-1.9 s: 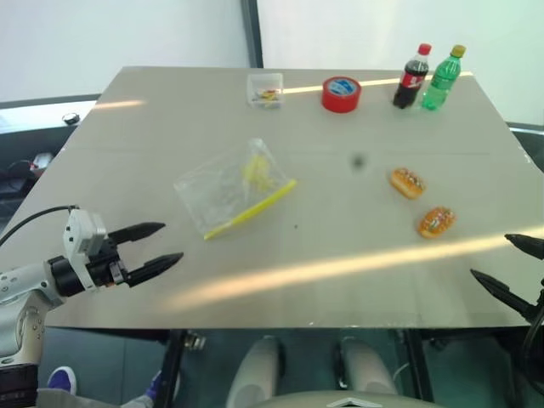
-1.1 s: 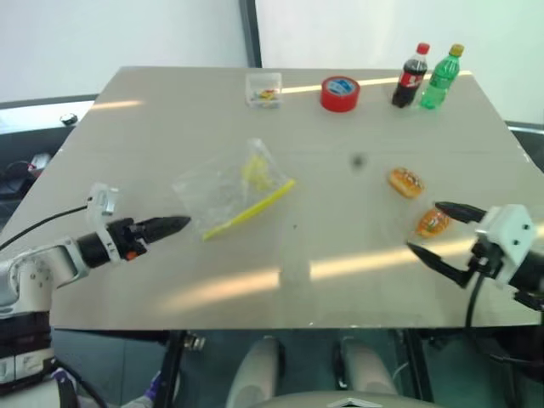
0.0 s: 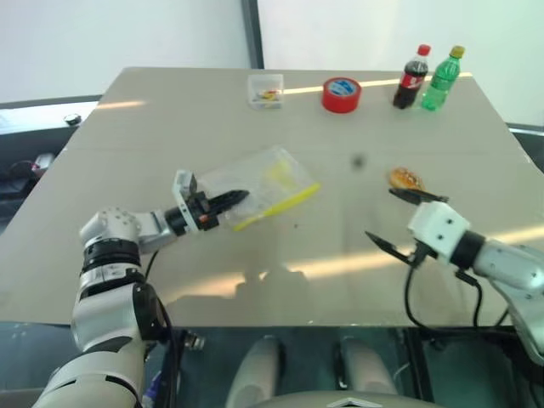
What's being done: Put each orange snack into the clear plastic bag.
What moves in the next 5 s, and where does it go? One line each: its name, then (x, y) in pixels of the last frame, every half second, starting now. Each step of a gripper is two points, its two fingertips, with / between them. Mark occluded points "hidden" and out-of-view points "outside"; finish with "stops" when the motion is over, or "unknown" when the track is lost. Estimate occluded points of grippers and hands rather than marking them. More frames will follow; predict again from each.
clear plastic bag with yellow zip: (259, 186) (273, 166) (271, 164) (302, 158) (309, 164) (307, 161) (306, 157) (306, 158) (303, 155) (299, 155) (299, 154)
left gripper: (247, 193)/(250, 193) (259, 168)/(261, 169) (263, 160)/(265, 161) (262, 174)/(266, 176) (279, 181)/(291, 204) (288, 183)/(300, 208) (295, 193)/(298, 196) (281, 175)/(284, 178) (282, 174)/(284, 176) stops
right gripper: (388, 190)/(365, 231) (340, 166)/(324, 204) (327, 162)/(326, 178) (352, 149)/(350, 162) (351, 148)/(348, 158) (345, 144)/(342, 153) (343, 143)/(341, 151) (366, 163)/(351, 182) (340, 157)/(323, 167) (321, 163)/(313, 167) (314, 165)/(309, 167)

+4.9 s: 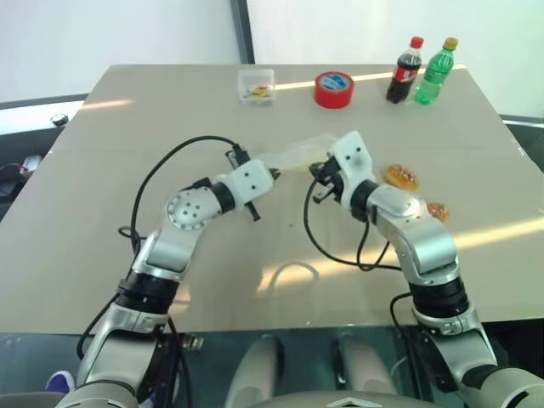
clear plastic bag with yellow zip: (299, 154) (298, 155) (298, 157) (298, 163) (298, 169) (301, 166) (306, 156) (310, 153) (311, 154) (311, 156) (313, 160)
orange bun with sprinkles: (401, 178) (401, 178) (401, 178) (401, 178) (401, 178) (401, 179) (401, 180) (386, 175) (363, 166) (340, 159) (334, 162)
left gripper: (279, 170)/(281, 173) (283, 169)/(286, 172) (287, 175)/(290, 178) (286, 180)/(288, 184) (284, 186)/(286, 189) (283, 180)/(285, 183) (278, 171)/(281, 174) (278, 167)/(282, 170) (282, 167)/(285, 170) (288, 168)/(292, 172) (289, 171)/(292, 175)
right gripper: (314, 164)/(309, 167) (314, 167)/(309, 169) (321, 162)/(316, 165) (326, 163)/(315, 177) (330, 164)/(313, 189) (350, 165)/(330, 188) (389, 168)/(367, 184) (393, 166)/(371, 179) (372, 160)/(353, 175) (352, 156)/(334, 171) (381, 159)/(356, 173)

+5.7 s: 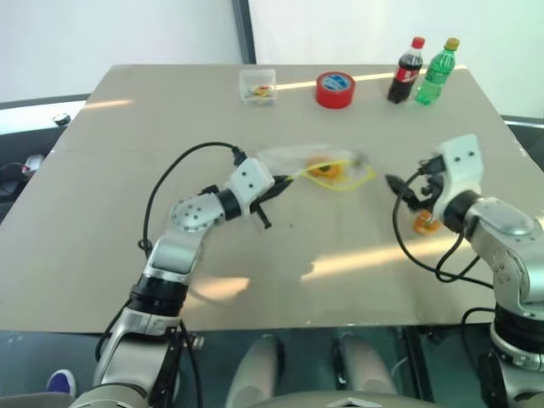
clear plastic bag with yellow zip: (314, 166) (316, 168) (315, 169) (315, 169) (308, 175) (303, 182) (307, 179) (315, 173) (327, 166) (348, 146) (327, 187)
orange bun with sprinkles: (326, 167) (325, 169) (325, 169) (325, 169) (322, 173) (319, 180) (315, 182) (322, 176) (334, 166) (347, 147) (340, 180)
orange bun with sprinkles: (430, 219) (432, 217) (434, 214) (373, 204) (335, 195) (324, 194) (320, 193) (325, 185) (335, 173) (347, 152) (334, 196)
left gripper: (290, 176)/(293, 179) (292, 177)/(295, 180) (293, 177)/(297, 180) (293, 176)/(296, 179) (296, 192)/(299, 195) (291, 203)/(293, 206) (286, 189)/(289, 193) (287, 179)/(290, 182) (290, 169)/(292, 173) (301, 138)/(303, 141) (289, 196)/(291, 199)
right gripper: (421, 163)/(386, 176) (440, 198)/(410, 202) (442, 217)/(417, 218) (387, 206)/(362, 214) (349, 194)/(332, 207) (343, 178)/(320, 207) (366, 174)/(349, 210) (371, 166)/(364, 191) (375, 150)/(374, 160) (400, 118)/(400, 130) (416, 201)/(398, 227)

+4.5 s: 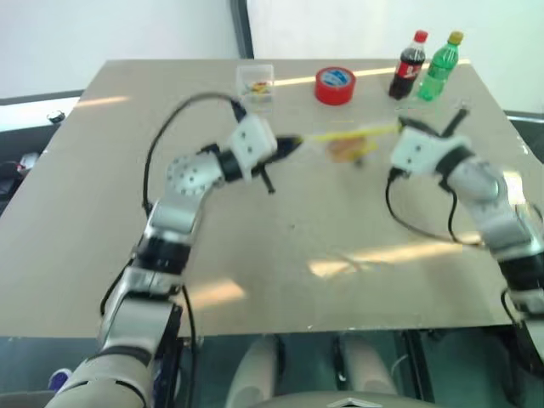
clear plastic bag with yellow zip: (348, 146) (327, 187) (327, 182) (327, 180) (327, 180) (326, 182) (326, 182) (326, 181) (326, 181) (328, 179) (333, 160)
orange bun with sprinkles: (347, 147) (340, 180) (342, 177) (339, 177) (339, 177) (337, 178) (337, 178) (337, 178) (337, 177) (340, 175) (342, 160)
orange bun with sprinkles: (347, 152) (334, 196) (337, 191) hidden hidden hidden hidden hidden hidden (338, 187) (342, 172)
left gripper: (301, 138)/(303, 141) (289, 196)/(291, 199) (298, 184)/(298, 188) (300, 182)/(301, 186) (300, 183)/(301, 187) (300, 182)/(301, 186) (300, 182)/(301, 186) (299, 182)/(300, 186) (299, 181)/(300, 185) (300, 174)/(301, 178) (296, 143)/(297, 147)
right gripper: (400, 118)/(400, 130) (416, 201)/(398, 227) (309, 178)/(301, 209) (302, 173)/(298, 193) (307, 173)/(303, 192) (306, 180)/(307, 187) (305, 181)/(305, 188) (304, 180)/(302, 189) (308, 182)/(308, 188) (338, 184)/(338, 191) (374, 151)/(373, 159)

